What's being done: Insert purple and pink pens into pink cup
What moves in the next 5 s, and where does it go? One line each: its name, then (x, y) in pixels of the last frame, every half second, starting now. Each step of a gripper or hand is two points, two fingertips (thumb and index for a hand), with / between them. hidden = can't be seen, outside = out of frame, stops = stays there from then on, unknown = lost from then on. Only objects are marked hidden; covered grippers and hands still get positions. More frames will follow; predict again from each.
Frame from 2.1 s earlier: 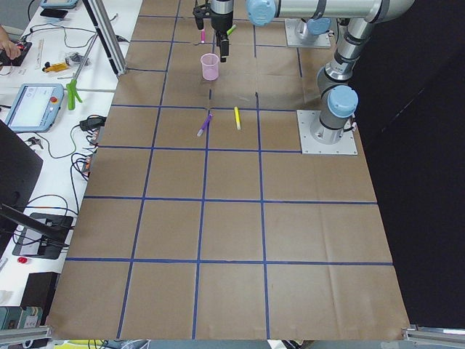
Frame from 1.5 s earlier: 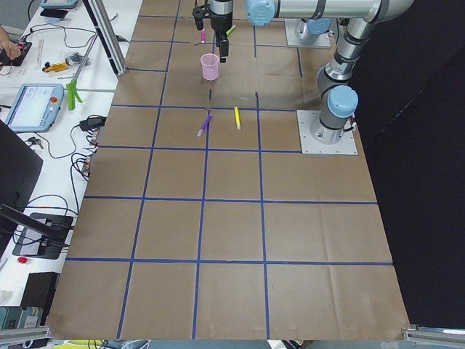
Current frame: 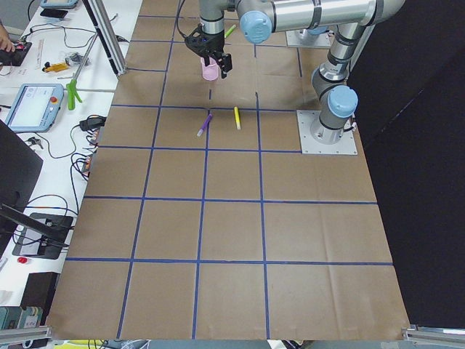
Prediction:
robot's left gripper: (224, 78)/(208, 67) (215, 85)/(193, 81) (213, 94)/(193, 91) (212, 108)/(194, 105) (214, 119)/(197, 115) (217, 122)/(200, 118) (217, 122)/(201, 119) (217, 122)/(201, 119) (213, 122)/(202, 120) (210, 121)/(204, 120) (208, 120)/(205, 120)
robot's right gripper: outside (224, 10)/(210, 6) (221, 21)/(206, 19) (219, 25)/(204, 25) (216, 30)/(201, 30) (211, 37)/(197, 36) (211, 40)/(198, 39) (209, 40)/(201, 40) (208, 40)/(201, 40) stops

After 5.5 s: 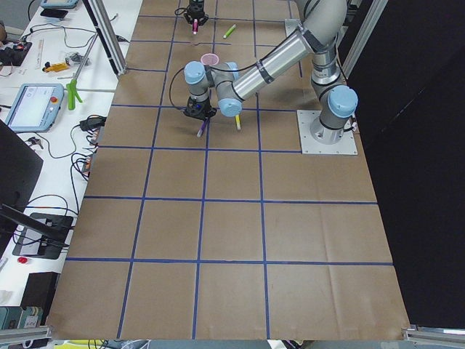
purple pen: (203, 126) (203, 126) (203, 126) (203, 126) (203, 125) (201, 125) (200, 124) (202, 111) (204, 95) (206, 83) (206, 78)
pink pen: (195, 26) (188, 17) (190, 25) (192, 34) (196, 42) (202, 46) (208, 50) hidden hidden hidden (209, 65)
robot's left gripper: (206, 120)/(206, 120) (206, 120)/(206, 120) (209, 121)/(203, 119) (209, 121)/(203, 120) (208, 122)/(203, 121) (207, 123)/(204, 122) (205, 121)/(202, 120) (206, 108)/(203, 107) (210, 91)/(206, 90) (210, 77)/(206, 76) (211, 76)/(207, 75)
robot's right gripper: (198, 31)/(195, 31) (190, 26)/(187, 25) (186, 21)/(183, 20) (188, 35)/(185, 34) (200, 50)/(197, 48) (206, 55)/(203, 54) (209, 57)/(206, 56) (211, 59)/(207, 58) (211, 60)/(206, 58) (214, 57)/(201, 54) (213, 43)/(197, 39)

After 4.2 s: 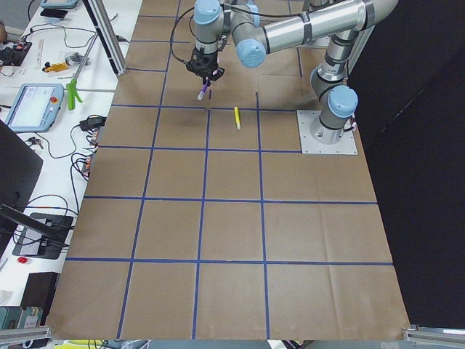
purple pen: (205, 89) (206, 80) (205, 78) (204, 76) (200, 65) (195, 55) (190, 46) (191, 43) (197, 42) (202, 42) (205, 47)
human hand: outside outside outside (4, 42)/(10, 40) (7, 51)/(14, 51) (8, 55)/(15, 57) stops
robot's left gripper: (209, 85)/(206, 84) (211, 76)/(207, 75) (210, 74)/(207, 73) (209, 72)/(206, 71) (206, 58)/(202, 57) (200, 47)/(197, 45) (192, 41)/(188, 40) (192, 32)/(189, 31) (196, 34)/(193, 34) (203, 35)/(200, 35) (207, 36)/(204, 36)
robot's right gripper: (213, 60)/(205, 57) (213, 53)/(199, 49) (213, 35)/(199, 31) (219, 6)/outside outside outside outside outside stops

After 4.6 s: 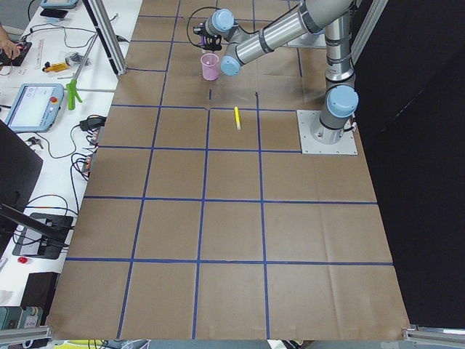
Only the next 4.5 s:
purple pen: (203, 41) (205, 48) (207, 55) (209, 61) stops
robot's left gripper: (205, 35)/(202, 35) (209, 37)/(205, 37) (212, 43)/(209, 43) (215, 42)/(205, 43) (215, 40)/(198, 40) (216, 46)/(199, 39) (221, 56)/(203, 45) (217, 61)/(203, 48) (211, 60)/(205, 45) (214, 57)/(212, 43)

